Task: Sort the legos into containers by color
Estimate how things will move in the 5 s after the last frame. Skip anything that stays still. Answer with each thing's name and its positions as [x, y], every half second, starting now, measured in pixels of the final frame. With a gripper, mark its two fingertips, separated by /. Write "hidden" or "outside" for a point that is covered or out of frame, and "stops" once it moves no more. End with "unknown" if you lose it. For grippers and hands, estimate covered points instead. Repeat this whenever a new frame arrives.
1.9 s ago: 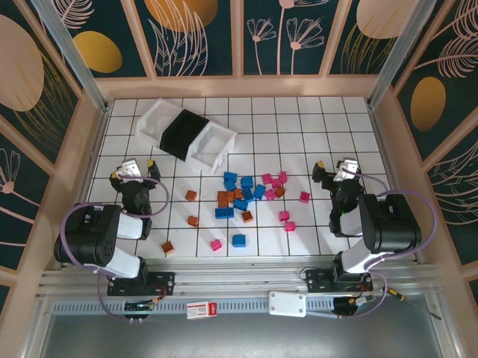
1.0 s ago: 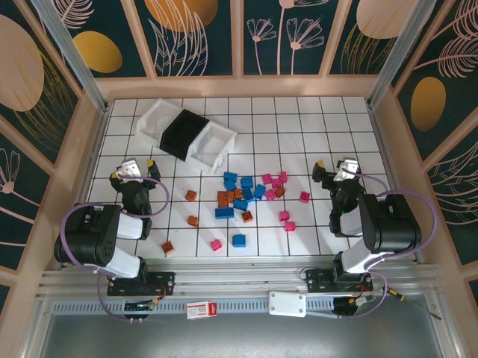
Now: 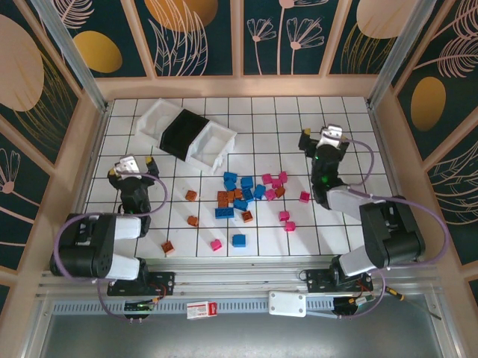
white and black three-bin tray: [186, 136] [186, 136] [186, 136] [185, 136] [211, 132] [227, 135] [238, 140] [243, 142] stops
left gripper: [112, 172]/[149, 158] [112, 159]/[137, 140] [123, 155]/[147, 137] [131, 155]/[155, 138] [138, 156]/[162, 140] [143, 157]/[167, 141] [149, 158]/[173, 142] [154, 159]/[178, 144] [158, 170]/[181, 156] [161, 177]/[184, 163] [161, 179]/[184, 166]
right gripper: [307, 131]/[344, 139] [260, 134]/[289, 128] [227, 137]/[250, 142] [223, 142]/[231, 146] [251, 132]/[255, 134] [268, 131]/[273, 132] [282, 132]/[286, 132] [283, 131]/[298, 135] [290, 166]/[310, 175] [298, 193]/[311, 199] [292, 182]/[303, 187]

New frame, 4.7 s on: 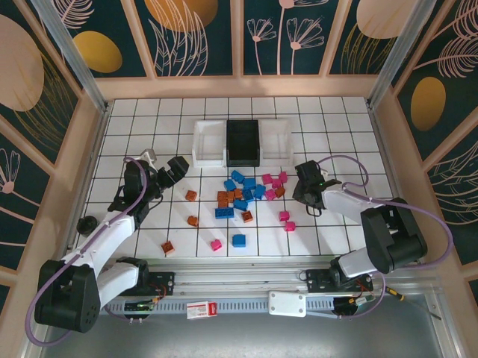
brown lego brick: [191, 195] [191, 195] [191, 195] [191, 195] hidden hidden hidden hidden hidden [213, 148] [213, 148]
left gripper: [162, 177]/[185, 164] [160, 180]/[183, 167] [158, 183]/[181, 169] [161, 187]/[181, 174] [179, 194]/[192, 187] [191, 186]/[200, 180] [197, 167]/[206, 161] [199, 156]/[210, 149] [196, 159]/[212, 150] [192, 162]/[213, 150] [188, 165]/[211, 153]
right gripper: [300, 195]/[308, 198] [288, 173]/[300, 179] [276, 152]/[292, 160] [267, 138]/[286, 148] [269, 157]/[288, 167] [271, 166]/[290, 176] [273, 168]/[292, 178] [267, 180]/[286, 190] [251, 207]/[269, 217] [234, 235]/[251, 244] [232, 239]/[246, 246]

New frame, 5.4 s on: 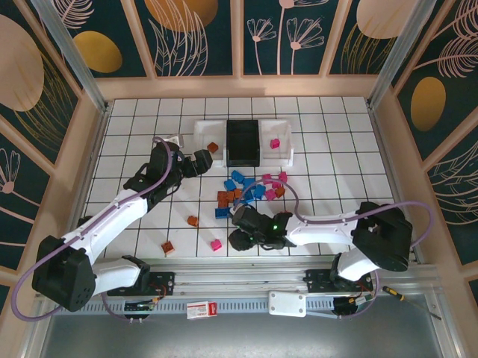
brown lego brick: [193, 221] [193, 221] [193, 221] [193, 221] hidden hidden hidden hidden [214, 139] stops
left gripper: [185, 168]/[208, 156] [180, 174]/[202, 162] [176, 182]/[198, 171] [178, 198]/[199, 186] [184, 225]/[203, 215] [193, 210]/[206, 202] [202, 179]/[211, 173] [208, 143]/[217, 137] [202, 141]/[221, 128] [183, 158]/[205, 145] [174, 173]/[197, 160]
right gripper: [233, 238]/[244, 243] [236, 158]/[247, 163] [233, 139]/[246, 145] [236, 148]/[253, 157] [244, 170]/[262, 180] [249, 170]/[267, 180] [254, 171]/[272, 181] [261, 181]/[279, 190] [255, 198]/[273, 208] [238, 215]/[254, 225] [241, 216]/[251, 222]

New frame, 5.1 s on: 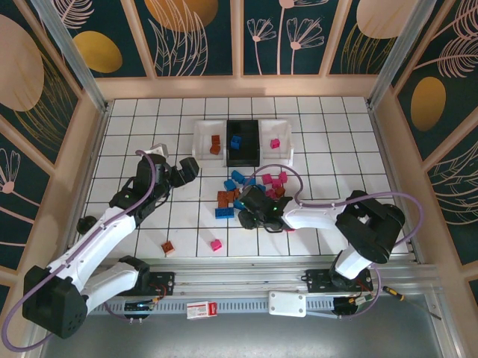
left gripper: [172, 176]/[195, 163] [169, 182]/[192, 170] [167, 188]/[190, 176] [167, 191]/[189, 179] [169, 190]/[192, 178] [172, 189]/[194, 177] stops
right gripper: [242, 216]/[251, 222] [223, 186]/[235, 193] [204, 155]/[219, 165] [206, 152]/[225, 161] [241, 187]/[261, 194] [276, 223]/[298, 227] [283, 227]/[294, 227] [275, 199]/[285, 200] [266, 152]/[276, 155] [268, 145]/[283, 150] [266, 153]/[285, 159]

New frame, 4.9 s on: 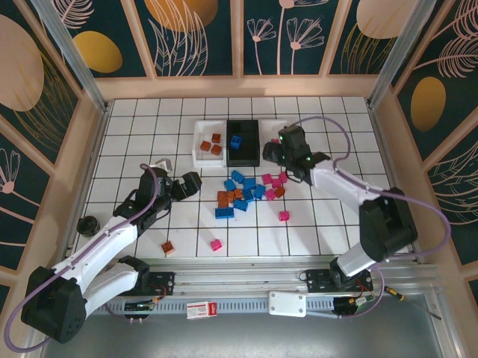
pink lego brick: [284, 216] hidden hidden hidden hidden [269, 145] hidden hidden [269, 144] stops
left gripper: [175, 190]/[197, 178] [175, 191]/[198, 179] [176, 192]/[198, 180] [176, 193]/[199, 181] [176, 194]/[198, 182] [174, 196]/[196, 184] [168, 207]/[191, 195] [161, 230]/[183, 217] [157, 246]/[178, 235] [169, 240]/[181, 233] [182, 211]/[191, 206]
right gripper: [266, 151]/[286, 157] [266, 162]/[283, 166] [267, 172]/[280, 176] [267, 183]/[277, 186] [266, 144]/[278, 148] [261, 140]/[280, 147] [253, 165]/[272, 172] [257, 169]/[276, 177] [261, 173]/[280, 181] stops

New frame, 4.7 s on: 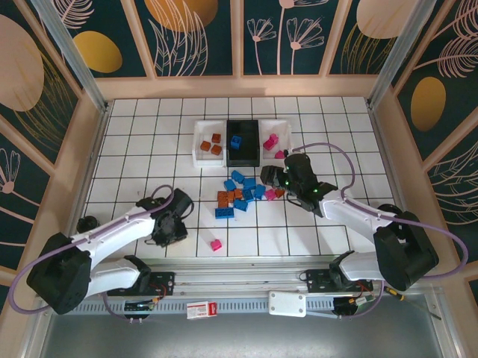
pink lego brick: [216, 245] [216, 245] [216, 245] [216, 245] hidden hidden hidden hidden hidden [274, 147] [274, 147]
left gripper: [173, 238]/[182, 233] [188, 194]/[197, 188] [203, 149]/[212, 143] [189, 144]/[209, 130] [171, 147]/[194, 133] [164, 158]/[187, 144] [168, 167]/[191, 154] [178, 177]/[200, 165] [205, 198]/[225, 186] [222, 218]/[237, 207] [224, 218]/[229, 208]
right gripper: [264, 173]/[283, 181] [265, 176]/[284, 183] [266, 178]/[285, 186] [229, 218]/[246, 227] [210, 244]/[222, 252] [212, 246]/[222, 252] [234, 207]/[243, 212] [267, 145]/[276, 150] [264, 139]/[283, 148] [268, 159]/[287, 167] [270, 157]/[288, 166]

